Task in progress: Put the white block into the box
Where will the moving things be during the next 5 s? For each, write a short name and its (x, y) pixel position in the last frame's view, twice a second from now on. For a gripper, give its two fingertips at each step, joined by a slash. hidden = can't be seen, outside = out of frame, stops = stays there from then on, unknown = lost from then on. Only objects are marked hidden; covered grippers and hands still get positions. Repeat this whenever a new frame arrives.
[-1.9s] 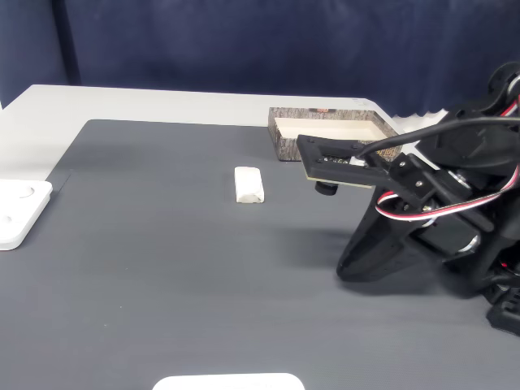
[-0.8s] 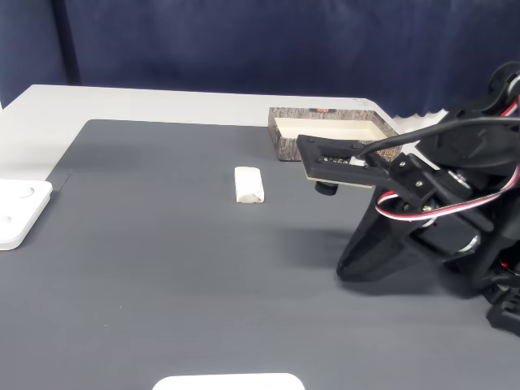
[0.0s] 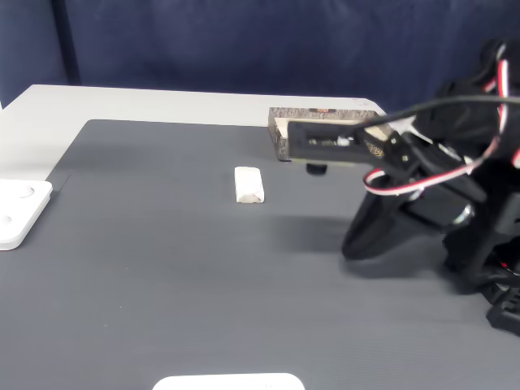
gripper: (380, 276)/(380, 276) (320, 217)/(319, 216) (279, 199)/(279, 199) (265, 192)/(265, 192) (254, 184)/(254, 184) (277, 179)/(277, 179) (255, 169)/(255, 169) (250, 171)/(265, 170) (242, 174)/(278, 171) (236, 184)/(272, 179) (235, 192)/(269, 186)

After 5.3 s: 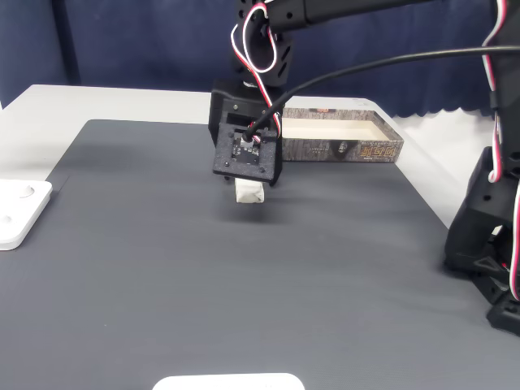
white block: (249, 184) (249, 184) (249, 184) (248, 184) (250, 169) (269, 131) (303, 106) (329, 100) (327, 114) (325, 127) (323, 134)
gripper: (235, 194)/(267, 188) (235, 195)/(261, 189) (236, 197)/(261, 192) (241, 200)/(256, 196) (243, 198)/(257, 194) (266, 131)/(279, 127) (304, 112)/(311, 107) (324, 112)/(330, 108) (315, 132)/(323, 129) (316, 139)/(324, 136) (314, 138)/(323, 135)

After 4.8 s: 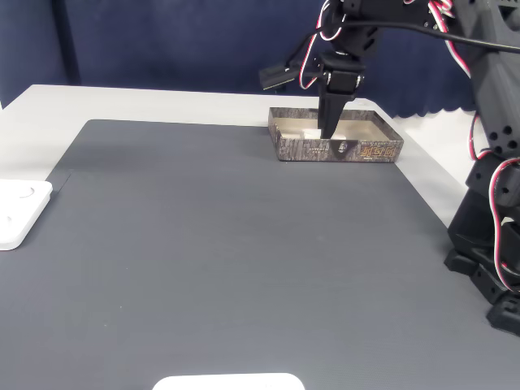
gripper: (316, 142)/(324, 139) (317, 136)/(334, 130) (307, 109)/(332, 101) (286, 79)/(299, 67) (295, 134)/(294, 134) (308, 227)/(307, 227) (347, 272)/(347, 271) (340, 288)/(340, 288) (336, 292)/(336, 292) (367, 306)/(367, 306) (367, 305)/(367, 305)

